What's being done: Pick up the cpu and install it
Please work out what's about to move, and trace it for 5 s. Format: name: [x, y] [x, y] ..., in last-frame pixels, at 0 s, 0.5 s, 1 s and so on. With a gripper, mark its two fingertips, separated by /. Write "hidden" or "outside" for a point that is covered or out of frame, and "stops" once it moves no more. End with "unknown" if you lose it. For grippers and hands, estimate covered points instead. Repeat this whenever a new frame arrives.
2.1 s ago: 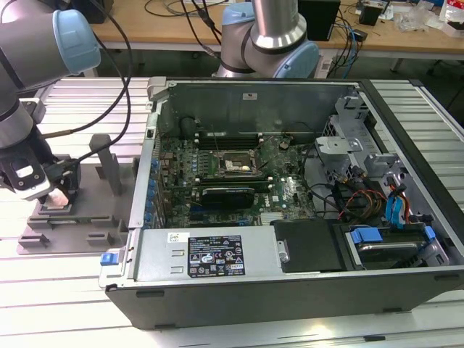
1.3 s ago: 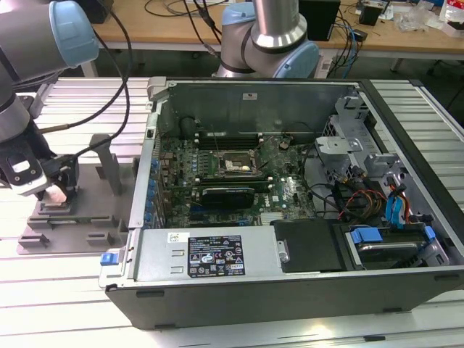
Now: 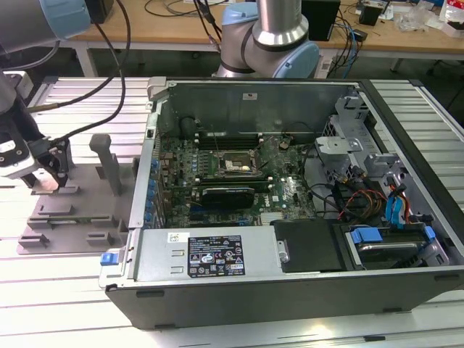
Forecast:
silver square CPU: [45, 181] [45, 181] [44, 179] [40, 174] [37, 169] [33, 163] [29, 157] [25, 152] [22, 148] [19, 144] [17, 141]
gripper: [62, 183]/[36, 185] [62, 183]/[36, 184] [60, 181]/[34, 183] [58, 177]/[31, 178] [54, 171]/[26, 172] [51, 165]/[23, 166] [48, 161]/[20, 163] [45, 156]/[16, 157] [42, 150]/[12, 152] [39, 146]/[9, 147] [37, 143]/[7, 144]

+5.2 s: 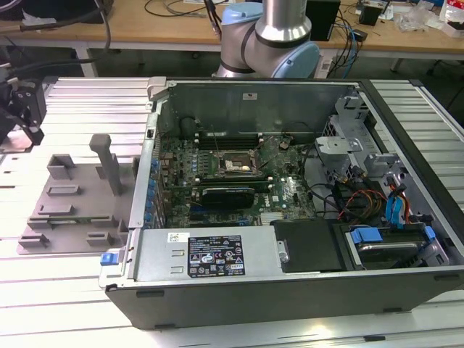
silver square CPU: [17, 140] [15, 137] [13, 134] [11, 130] [9, 128] [6, 124] [4, 120] [3, 115] [2, 110] [1, 105] [0, 103]
gripper: [37, 142]/[6, 143] [35, 138]/[4, 139] [33, 135]/[1, 136] [31, 132]/outside [29, 129]/outside [27, 126]/outside [26, 123]/outside [23, 118]/outside [19, 113]/outside [16, 107]/outside [13, 102]/outside

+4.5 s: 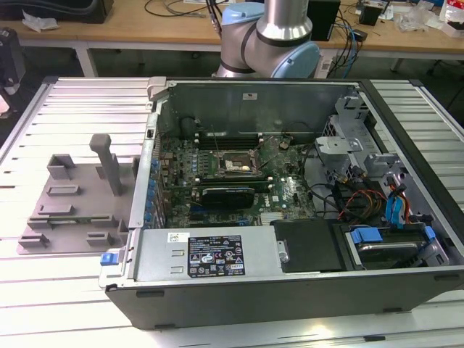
silver square CPU: [1, 105] [0, 103] [0, 101] [0, 100] [1, 99] [3, 99] [8, 99] [15, 99] [22, 99] [32, 99] [43, 99]
gripper: [16, 107]/outside [13, 102]/outside [12, 101]/outside [13, 101]/outside [17, 101]/outside [22, 101]/outside [29, 101]/outside [37, 101]/[2, 102] [46, 101]/[11, 102] [53, 101]/[19, 102] [64, 101]/[29, 102]

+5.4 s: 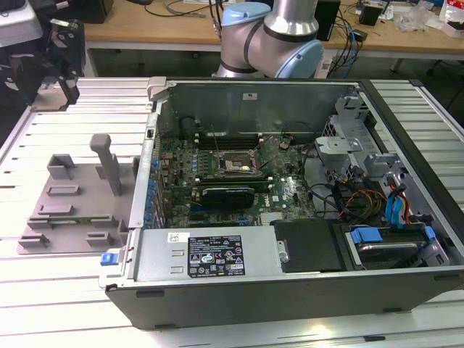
silver square CPU: [51, 99] [64, 99] [74, 99] [83, 99] [94, 99] [106, 99] [117, 99] [129, 99] [142, 99] [158, 99] [173, 99]
gripper: [73, 101]/[39, 102] [87, 101]/[53, 102] [96, 101]/[62, 102] [103, 101]/[69, 102] [110, 101]/[77, 102] [120, 101]/[87, 102] [135, 101]/[102, 102] [148, 101]/[115, 102] [157, 101]/[124, 102] [166, 101]/[133, 102] [181, 101]/[149, 102]

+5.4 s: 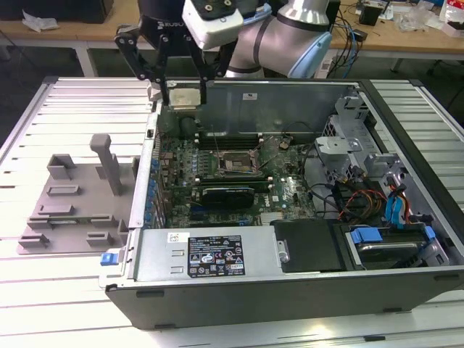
silver square CPU: [185, 99] [194, 99] [201, 99] [209, 99] [216, 100] [220, 104] [225, 109] [229, 113] [232, 116] [235, 119] [237, 121]
gripper: [203, 101]/[172, 102] [212, 101]/[181, 102] [220, 101]/[188, 102] [229, 101]/[198, 102] [232, 102]/[200, 103] [239, 106]/[208, 107] [245, 111]/[215, 112] [245, 116]/[216, 117] [248, 118]/[218, 119] [250, 121]/[221, 122] [251, 122]/[223, 124]

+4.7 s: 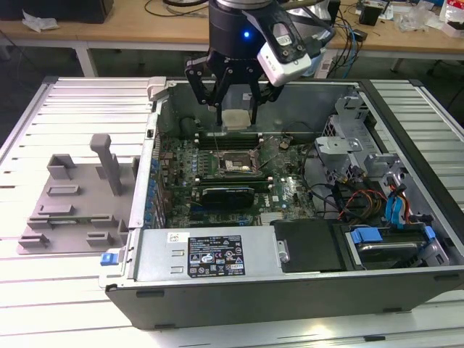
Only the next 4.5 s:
silver square CPU: [236, 120] [238, 122] [239, 125] [240, 127] [240, 128] stops
gripper: [250, 121]/[222, 123] [251, 124]/[223, 125] [253, 127]/[226, 129] [253, 128]/[226, 129] [252, 129]/[226, 130] [252, 129]/[226, 130] [251, 131]/[225, 132] stops

